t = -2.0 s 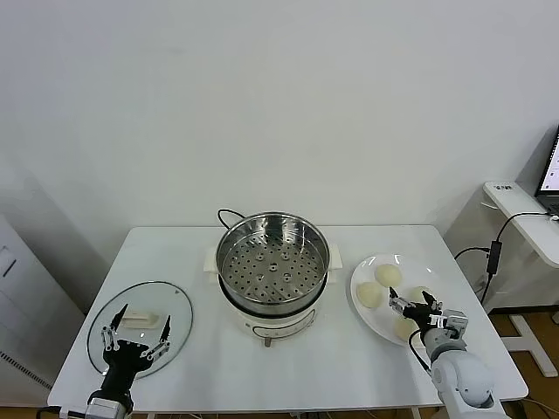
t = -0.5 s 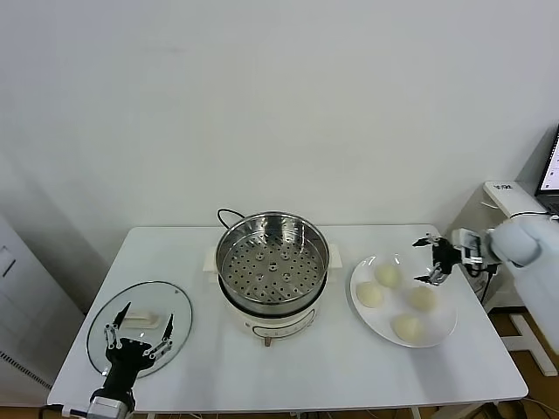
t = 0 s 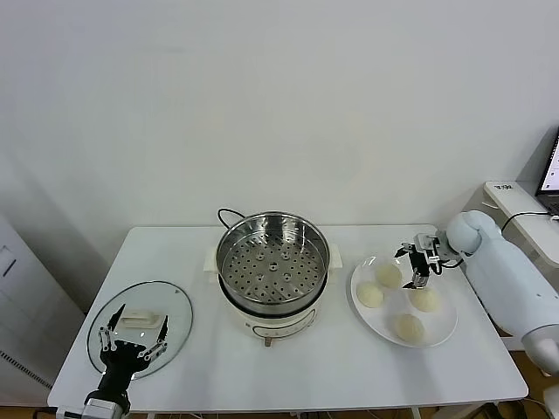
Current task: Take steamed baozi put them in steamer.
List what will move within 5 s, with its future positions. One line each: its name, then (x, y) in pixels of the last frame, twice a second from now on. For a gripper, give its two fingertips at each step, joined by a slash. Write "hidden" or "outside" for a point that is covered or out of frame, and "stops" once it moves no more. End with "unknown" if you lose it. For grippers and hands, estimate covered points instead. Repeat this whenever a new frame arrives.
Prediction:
white baozi: (388, 275) (388, 274) (386, 264) (353, 226) (301, 221) (279, 240) (274, 242) stops
robot's right gripper: (394, 260)/(399, 288) (387, 264)/(393, 285) (387, 254)/(390, 263) (333, 198)/(339, 208) (285, 230)/(295, 236) (268, 238)/(281, 244) (259, 232)/(287, 244) (311, 194)/(327, 221) (360, 237)/(370, 265) (369, 273)/(378, 301) (367, 284)/(373, 306)

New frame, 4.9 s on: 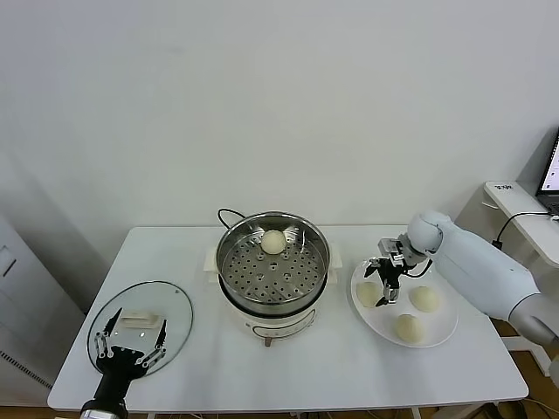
white baozi: (369, 294) (369, 294) (372, 257) (317, 252) (270, 259) (249, 267) (245, 269) stops
white baozi: (409, 328) (409, 328) (409, 328) (409, 328) (409, 328) (409, 328) (409, 328) (409, 328) (409, 328) (409, 328) (407, 308)
robot's right gripper: (367, 281)/(374, 306) (368, 285)/(372, 296) (362, 239)/(366, 250) (304, 241)/(307, 254) (258, 258)/(260, 273) (245, 255)/(246, 281) (293, 218)/(298, 248) (380, 243)/(391, 273) (400, 295)/(414, 325) (401, 315)/(413, 339) (401, 299)/(408, 311)

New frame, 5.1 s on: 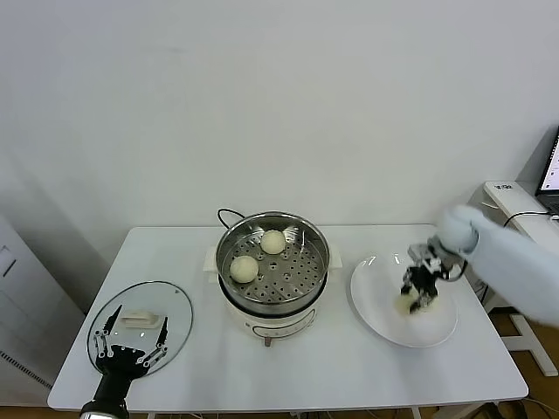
white baozi: (407, 303) (354, 219) (293, 266) (284, 286) stops
white baozi: (425, 299) (425, 299) (425, 299) (425, 299) (425, 299) (425, 299) (425, 299) (425, 299) (417, 292) (382, 258) (347, 225)
robot's right gripper: (397, 282)/(403, 294) (330, 216)/(340, 228) (279, 271)/(294, 274) (267, 287)/(292, 287) (273, 242)/(305, 253) (368, 210)/(387, 237) (416, 265)/(429, 294) (417, 286)/(428, 314) (419, 289)/(427, 311) (413, 269)/(416, 279) (337, 216)/(340, 226)

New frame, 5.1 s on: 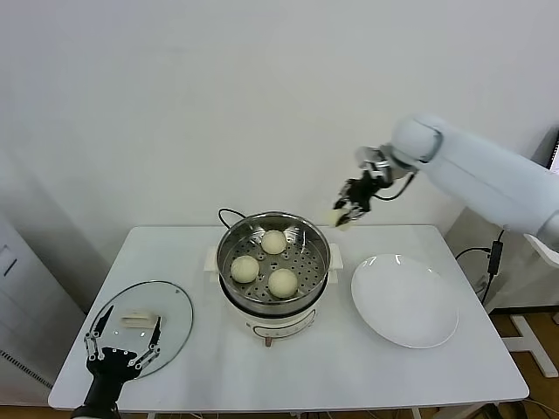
white baozi: (340, 218) (305, 243) (302, 255) stops
robot's left gripper: (115, 307)/(159, 317) (116, 308)/(160, 318) (115, 310)/(159, 320) (114, 310)/(158, 320) (116, 305)/(161, 314) (121, 298)/(165, 308) (120, 302)/(162, 314) (130, 318)/(155, 337) (130, 314)/(139, 334) (130, 298)/(135, 319) (136, 296)/(140, 311)
robot's right gripper: (323, 219)/(326, 229) (298, 243)/(303, 254) (295, 247)/(304, 265) (291, 226)/(301, 255) (306, 166)/(292, 191) (385, 204)/(359, 209) (428, 288)/(398, 288) (451, 318)/(417, 316) (453, 329)/(417, 328) (457, 333)/(421, 332) (458, 335)/(421, 334)

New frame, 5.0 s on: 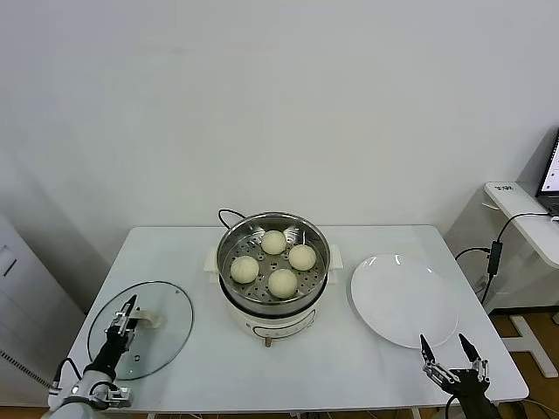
glass lid with white handle: (140, 330) (135, 326) (121, 293) (148, 269) (203, 260) (251, 255) (272, 255) stops
robot's left gripper: (136, 296)/(140, 311) (133, 299)/(135, 301) (106, 266)/(107, 268) (144, 236)/(145, 238) (196, 226)/(197, 228) (249, 223)/(249, 224) (271, 223)/(272, 225) (269, 228)/(269, 229) (270, 226)/(271, 232) (257, 225)/(265, 246) (222, 220)/(247, 244)
robot's right gripper: (458, 335)/(421, 334) (456, 335)/(420, 335) (452, 328)/(417, 328) (449, 307)/(416, 311) (450, 301)/(417, 306) (456, 303)/(423, 308) (458, 304)/(425, 309) (456, 305)/(424, 310) (456, 303)/(423, 309) (449, 299)/(417, 304) (440, 276)/(408, 280)

